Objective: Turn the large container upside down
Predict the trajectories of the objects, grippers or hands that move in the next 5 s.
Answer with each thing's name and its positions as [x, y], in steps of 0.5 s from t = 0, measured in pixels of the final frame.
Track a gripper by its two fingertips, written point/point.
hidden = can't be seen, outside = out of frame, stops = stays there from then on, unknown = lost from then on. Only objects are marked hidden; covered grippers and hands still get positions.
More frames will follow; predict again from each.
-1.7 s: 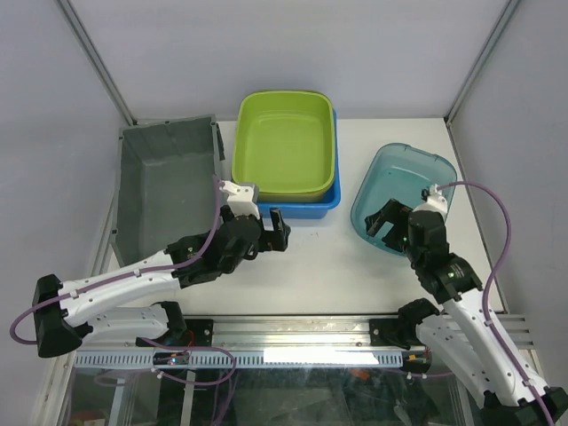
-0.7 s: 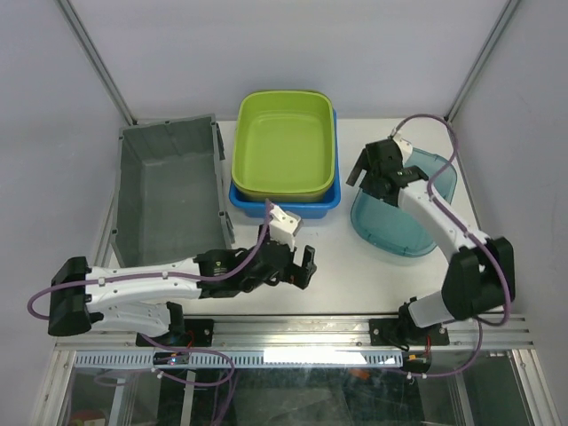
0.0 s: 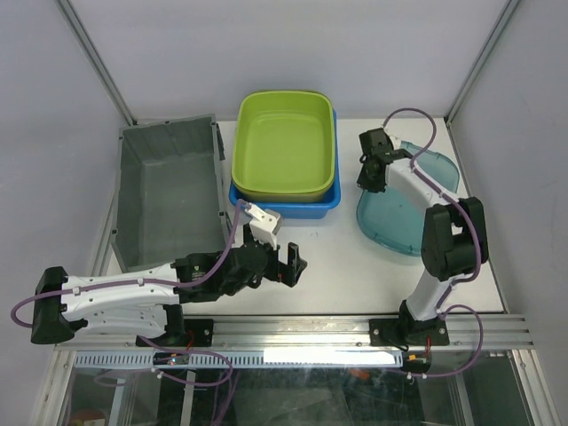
translucent teal tub: [407, 199] [402, 160] [390, 148] [377, 159] [386, 171] [387, 181] [387, 181] [391, 180] [408, 176] [411, 175] [410, 169]
lime green tub: [284, 143] [284, 143] [284, 143] [284, 143] [284, 143] [284, 143] [284, 143] [287, 141] [302, 133] stops
olive slotted basket: [284, 151] [284, 151] [284, 151] [284, 151] [284, 151] [284, 151] [284, 151] [287, 149] [302, 142] stops
blue tub: [285, 163] [285, 163] [285, 163] [285, 163] [285, 163] [285, 163] [285, 163] [288, 162] [303, 154] stops
robot's left gripper: [276, 248]/[305, 262] [277, 248]/[306, 261] [278, 249]/[306, 262] [281, 247]/[309, 261] [286, 249]/[315, 264] [286, 249]/[315, 263] [279, 242]/[308, 254] [268, 241]/[298, 251] [269, 243]/[299, 253] [273, 241]/[304, 251] [274, 241]/[305, 252]
robot's right gripper: [366, 188]/[368, 188] [392, 135]/[394, 136] [390, 128]/[389, 130] [403, 142]/[401, 144] [425, 158]/[414, 173] [436, 162]/[450, 187] [359, 170]/[381, 181] [337, 194]/[359, 203] [364, 168]/[386, 181] [385, 189]/[409, 205] [389, 194]/[406, 211]

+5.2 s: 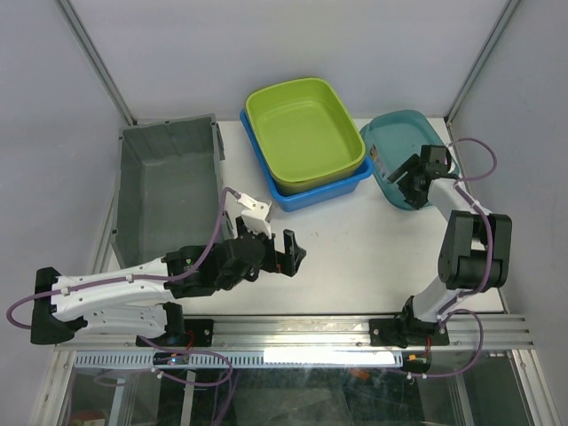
lime green tub: [304, 132] [304, 132] [272, 138] [268, 139] [268, 139] [268, 139] [268, 139] [267, 137] [282, 113] [297, 95] [311, 101]
olive slotted basket: [304, 141] [304, 141] [272, 146] [268, 147] [268, 147] [268, 147] [268, 147] [268, 147] [267, 146] [266, 145] [262, 143]
blue tub: [305, 153] [305, 153] [274, 159] [271, 160] [271, 160] [271, 160] [271, 160] [271, 159] [271, 159] [269, 159] [266, 159]
large grey bin: [169, 191] [169, 191] [163, 194] [149, 197] stops
robot's left gripper: [273, 240]/[304, 250] [271, 231]/[302, 237] [248, 200]/[280, 201] [281, 163]/[314, 164] [290, 155]/[311, 156] [296, 158]/[316, 160] [305, 160]/[316, 161] [312, 162]/[313, 162] [306, 131]/[307, 131] [301, 112]/[302, 112] [307, 123]/[308, 123]
robot's right gripper: [389, 181]/[404, 198] [375, 154]/[391, 171] [326, 175]/[342, 186] [369, 179]/[390, 193] [381, 203]/[403, 218] [380, 208]/[402, 222] [380, 209]/[402, 223] [381, 209]/[402, 223] [375, 209]/[393, 222] [326, 203]/[332, 208] [323, 182]/[332, 190]

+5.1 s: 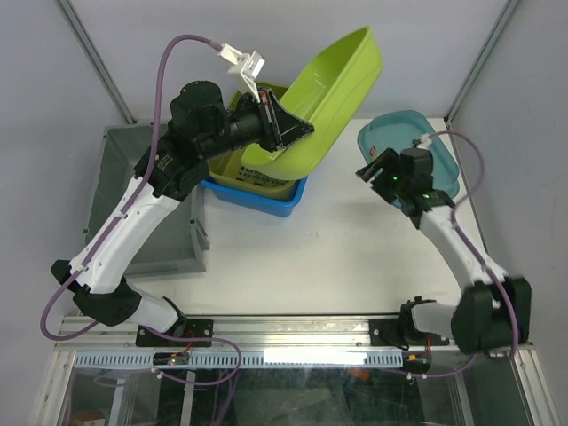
lime green tub: [314, 105] [363, 156] [405, 206] [421, 243] [424, 248] [414, 248] [402, 243] [406, 249] [410, 249] [400, 249] [386, 256]
robot's left gripper: [313, 127]/[314, 127] [344, 154]/[344, 153] [376, 195]/[376, 195] [399, 218]/[399, 217] [394, 213]/[395, 205] [372, 226]/[389, 211] [368, 198]/[393, 194] [381, 201]/[406, 205] [393, 200]/[413, 204] [374, 191]/[394, 187] [378, 185]/[404, 191]
robot's right gripper: [356, 172]/[371, 185] [480, 158]/[503, 191] [529, 159]/[552, 197] [507, 161]/[533, 196] [511, 170]/[541, 205] [489, 178]/[521, 208] [473, 180]/[507, 206] [461, 178]/[495, 202] [457, 178]/[492, 200] stops

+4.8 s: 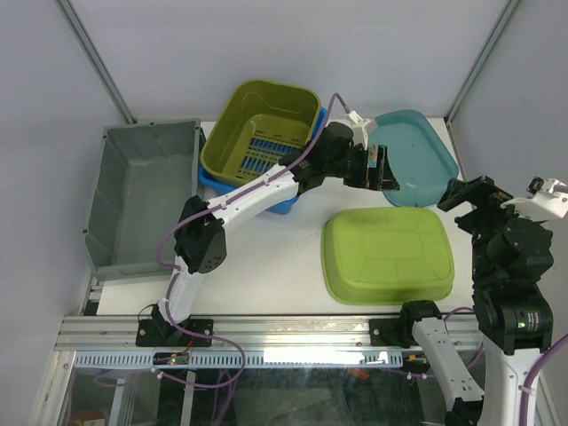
lime green tub: [388, 256] [383, 256] [382, 256] [408, 259] [423, 259] stops
olive slotted basket: [261, 138] [261, 138] [261, 138] [261, 138] [261, 138] [261, 138] [261, 138] [261, 138] [260, 138] [289, 120] [297, 92]
blue tub: [264, 156] [264, 156] [264, 156] [264, 156] [264, 156] [264, 156] [264, 156] [264, 156] [264, 156] [284, 164] [288, 165]
robot's left gripper: [375, 184]/[399, 187] [347, 188]/[377, 193] [320, 246]/[350, 250] [347, 245]/[375, 250] [367, 227]/[392, 235] [272, 163]/[302, 165] [272, 172]/[302, 176] [285, 159]/[315, 165] [299, 165]/[301, 166] [304, 145]/[305, 146] [286, 104]/[288, 105]
robot's right gripper: [454, 179]/[490, 199] [447, 180]/[483, 199] [436, 181]/[470, 199] [435, 182]/[470, 200] [433, 185]/[467, 203] [351, 211]/[376, 220] [332, 231]/[360, 239] [343, 225]/[372, 236] [358, 217]/[387, 229] [372, 209]/[403, 222] [387, 205]/[417, 219]

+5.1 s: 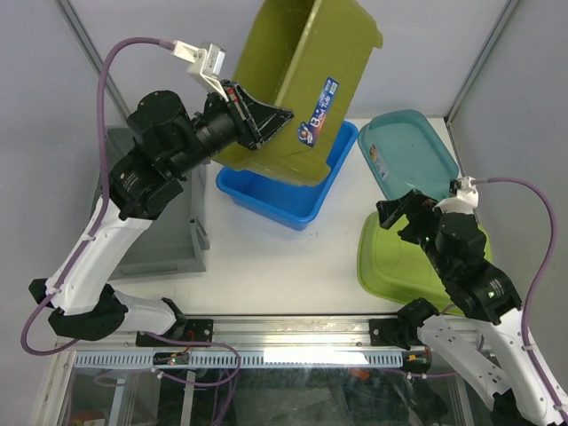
olive slotted basket: [297, 84] [282, 98] [303, 99] [354, 143] [365, 155] [385, 166] [372, 195] [346, 191] [342, 191] stops
robot's left gripper: [291, 111]/[293, 111] [274, 121]/[276, 121] [283, 120]/[284, 120] [327, 149]/[327, 148] [326, 146]/[326, 145] [344, 153]/[343, 151] [339, 178]/[339, 176] [312, 192]/[303, 170] [289, 188]/[293, 167] [266, 175]/[285, 159] [246, 159]/[274, 148]
robot's right gripper: [379, 202]/[407, 213] [322, 203]/[347, 214] [399, 174]/[425, 195] [483, 177]/[508, 205] [473, 183]/[500, 210] [477, 187]/[504, 215] [506, 198]/[530, 229] [493, 196]/[519, 226] [469, 190]/[496, 215] [349, 192]/[372, 196] [336, 217]/[346, 216]

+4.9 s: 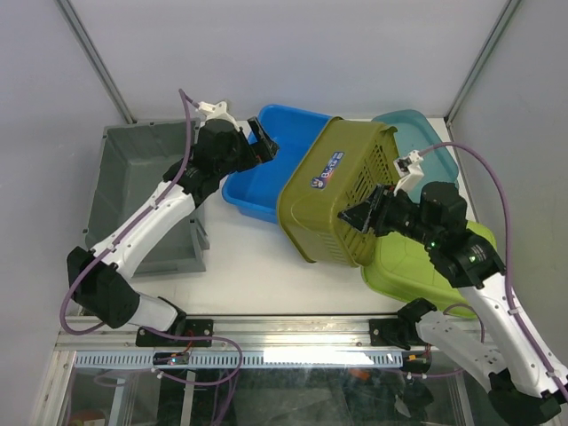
olive slotted basket: [342, 191] [340, 188] [341, 185] [341, 185] [338, 184] [327, 180] [316, 173] [313, 180] [310, 177] [290, 158] [284, 152]
blue tub: [289, 167] [289, 167] [289, 167] [289, 165] [276, 149] [220, 94] [186, 96] [187, 110] [186, 136] [161, 142] [160, 135]
robot's left gripper: [249, 157]/[277, 146] [238, 148]/[267, 143] [232, 157]/[260, 155] [235, 164]/[254, 165] [237, 160]/[242, 160] [180, 109]/[185, 108] [128, 109]/[134, 107] [128, 114]/[135, 112] [142, 115]/[147, 114] [131, 112]/[134, 111] [125, 111]/[128, 110]
robot's right gripper: [339, 214]/[350, 213] [331, 219]/[332, 219] [334, 216]/[334, 216] [335, 217]/[335, 217] [331, 219]/[331, 219] [313, 212]/[313, 212] [271, 188]/[279, 184] [316, 198]/[343, 192] [332, 242]/[357, 242] [255, 204]/[273, 204] [286, 203]/[305, 206]

